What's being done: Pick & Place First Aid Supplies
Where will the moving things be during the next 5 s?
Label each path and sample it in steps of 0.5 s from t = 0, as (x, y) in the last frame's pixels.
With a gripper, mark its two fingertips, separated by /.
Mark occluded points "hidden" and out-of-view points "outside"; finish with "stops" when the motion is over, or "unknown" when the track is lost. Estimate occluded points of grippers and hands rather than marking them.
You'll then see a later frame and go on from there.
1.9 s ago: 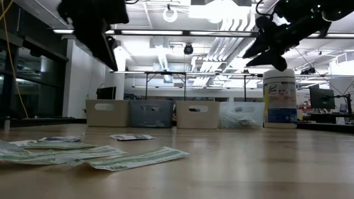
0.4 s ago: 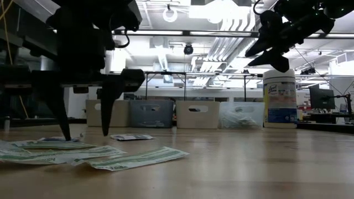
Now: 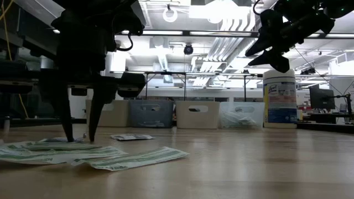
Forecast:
blue and white wipe packet: (64, 139) (69, 138) (79, 125) (118, 98) (158, 71) (164, 68) (149, 84) hidden hidden hidden hidden
robot's left gripper: (78, 162)/(58, 164) (66, 164)/(66, 164) (96, 126)/(96, 126) (166, 65)/(166, 65) (180, 55)/(180, 55) (165, 66)/(165, 66) (147, 86)/(147, 86) (150, 95)/(150, 95) (149, 99)/(151, 99) (149, 100)/(155, 98) (155, 93)/(158, 91)

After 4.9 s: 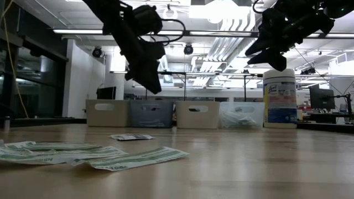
white printed sachet: (132, 137) (132, 137) (132, 137) (132, 137) (133, 136) (134, 135) (148, 116) (189, 60) (206, 35) (207, 34) (210, 33)
robot's left gripper: (157, 93)/(160, 91) (150, 90)/(151, 85) (138, 88)/(140, 84) (134, 109)/(141, 103) (118, 147)/(126, 151) (112, 160)/(114, 161) (123, 136)/(123, 136) (184, 58)/(184, 58) (203, 35)/(204, 35) stops
robot's right gripper: (245, 55)/(247, 63) (246, 55)/(247, 63) (248, 56)/(250, 64) (253, 61)/(254, 68) (255, 62)/(256, 69) (256, 61)/(256, 69) (259, 51)/(257, 61) (243, 29)/(240, 39) (229, 13)/(227, 22) (215, 22)/(214, 30) (215, 30)/(215, 37)

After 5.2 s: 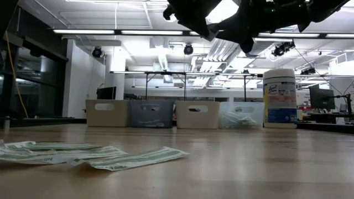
white printed sachet: (210, 33) (210, 33) (211, 36) (213, 51) (209, 70) (200, 91) (198, 96) hidden hidden hidden hidden
robot's left gripper: (205, 34)/(205, 34) (206, 35)/(206, 35) (205, 35)/(206, 35) (192, 34)/(196, 35) (150, 30)/(153, 33) (137, 38)/(139, 40) (144, 60)/(147, 58) (132, 72)/(133, 67) (107, 74)/(104, 66) (37, 82)/(34, 69) outside
robot's right gripper: (215, 29)/(215, 36) (214, 27)/(214, 29) (215, 29)/(215, 29) (219, 46)/(219, 46) (212, 66)/(212, 66) (200, 88)/(200, 88) (200, 91)/(200, 91) (200, 92)/(200, 93) (207, 77)/(208, 81) (219, 53)/(219, 58) (225, 41)/(224, 47)

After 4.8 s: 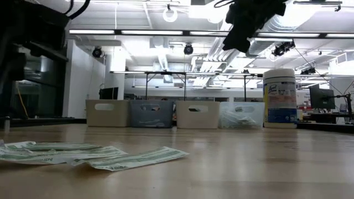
small white wipe packet: (0, 144) (1, 142) (2, 141) (2, 141) (2, 141) hidden hidden hidden hidden (24, 129) (73, 101)
green and white wrapped bandage: (53, 146) (53, 146) (53, 146) (53, 146) (53, 146) (54, 146) (55, 146) (56, 146) (56, 146) (61, 145) (65, 144)
robot's left gripper: outside outside outside outside outside outside outside outside outside outside (72, 98)/(72, 98)

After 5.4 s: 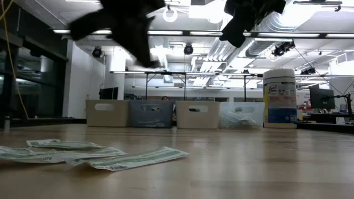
small white wipe packet: (149, 64) (181, 50) (195, 32) (195, 33) (178, 61) (161, 76) (158, 80) (157, 90) (154, 104) hidden hidden
robot's left gripper: (150, 66)/(150, 66) (175, 49)/(175, 49) (193, 31)/(193, 31) (190, 33)/(190, 33) (174, 62)/(174, 62) (159, 76)/(159, 76) (157, 78)/(157, 78) (155, 91)/(155, 91) (154, 107)/(154, 107) (153, 107)/(154, 106) (149, 81)/(149, 79)
robot's right gripper: (222, 33)/(220, 39) (220, 30)/(218, 37) (212, 21)/(211, 28) (205, 23)/(204, 31) (209, 30)/(209, 37) (213, 32)/(213, 39) (220, 25)/(220, 32) (222, 22)/(223, 28) stops

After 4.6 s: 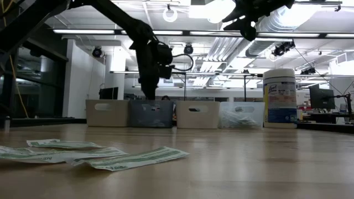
green and white wrapped bandage: (4, 151) (4, 151) (4, 151) (4, 151) (4, 151) (4, 151) (4, 151) (4, 151) (4, 138) (3, 125) (30, 29)
green and white wrapped bandage: (61, 156) (61, 156) (61, 156) (61, 156) (61, 156) (61, 156) (61, 156) (61, 156) (65, 155) (70, 154) (72, 154)
robot's left gripper: (152, 104)/(152, 103) (149, 73)/(148, 71) (135, 48)/(134, 44) (97, 37)/(94, 29) outside outside outside outside outside outside (28, 32)/(28, 32)
robot's right gripper: (223, 22)/(223, 29) (226, 23)/(226, 29) (234, 17)/(234, 24) (239, 18)/(238, 24) (240, 16)/(238, 22) (240, 15)/(239, 22) (244, 18)/(243, 25) (244, 20)/(244, 28) stops

